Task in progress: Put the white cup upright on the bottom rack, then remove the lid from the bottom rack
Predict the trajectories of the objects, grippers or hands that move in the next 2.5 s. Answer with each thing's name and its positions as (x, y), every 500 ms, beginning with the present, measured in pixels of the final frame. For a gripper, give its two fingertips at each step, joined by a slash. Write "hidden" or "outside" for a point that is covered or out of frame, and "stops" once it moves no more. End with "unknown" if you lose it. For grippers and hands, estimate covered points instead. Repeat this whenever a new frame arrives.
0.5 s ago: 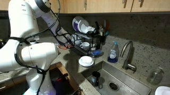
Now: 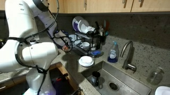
gripper: (70, 48)/(69, 47) (67, 52)/(67, 51) (67, 53)/(67, 53) (68, 53)/(67, 50) (66, 52)/(64, 48) (65, 53)/(62, 49)

